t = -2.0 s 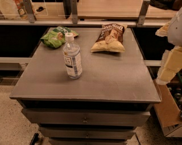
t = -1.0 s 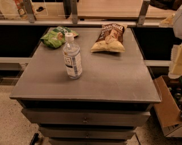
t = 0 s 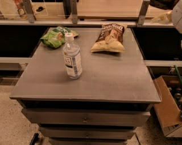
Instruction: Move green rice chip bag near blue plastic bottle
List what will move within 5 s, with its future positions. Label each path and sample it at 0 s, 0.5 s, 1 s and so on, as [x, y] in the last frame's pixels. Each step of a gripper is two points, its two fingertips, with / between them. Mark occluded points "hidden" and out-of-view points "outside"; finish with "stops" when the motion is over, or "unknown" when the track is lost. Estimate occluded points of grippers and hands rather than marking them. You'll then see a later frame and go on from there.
robot gripper: [181, 67]/[152, 21] [181, 60]/[148, 16] [181, 54]/[145, 10] [178, 49]/[142, 5] [166, 48]/[141, 2] [147, 43]/[135, 0] [129, 37]/[131, 0] [112, 44]/[118, 11] [100, 52]/[110, 26] [101, 54]/[111, 28] [102, 56]/[112, 31]

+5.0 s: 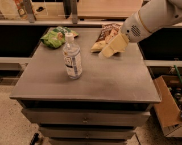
robot gripper: [102, 56]/[112, 31] [105, 59]/[115, 35] [110, 60]/[118, 37] [111, 59]/[118, 37] [110, 56]/[116, 35] [106, 53]/[113, 32] [103, 51]/[109, 31] [106, 48]/[112, 33] [110, 45]/[114, 36] [120, 41]/[120, 39] [123, 42]/[123, 40]

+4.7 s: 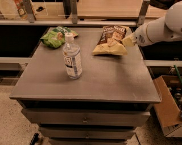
robot gripper: [122, 41]/[122, 39] [123, 43]/[123, 41] [124, 45]/[124, 43] [121, 49]/[122, 42] [113, 54]/[118, 36] [110, 54]/[115, 35] [106, 53]/[113, 33] [104, 53]/[110, 34] [104, 55]/[109, 35] [104, 55]/[110, 37] [105, 53]/[109, 40]

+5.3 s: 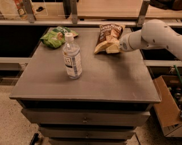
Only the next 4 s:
brown sea salt chip bag: [109, 39] [109, 40] [110, 43] [110, 46] [109, 48] [101, 50] [96, 53] [93, 58] [90, 63]
clear plastic bottle: [72, 57] [72, 57] [72, 57] [72, 57] [72, 57] [72, 57] [72, 57] [69, 58] [67, 59]
robot gripper: [106, 51]/[108, 43] [108, 50]/[109, 46] [111, 50]/[112, 47] [113, 53]/[113, 49] [111, 56]/[111, 51] [103, 57]/[104, 53] [98, 61]/[100, 56] [96, 66]/[99, 53] [94, 72]/[98, 50]

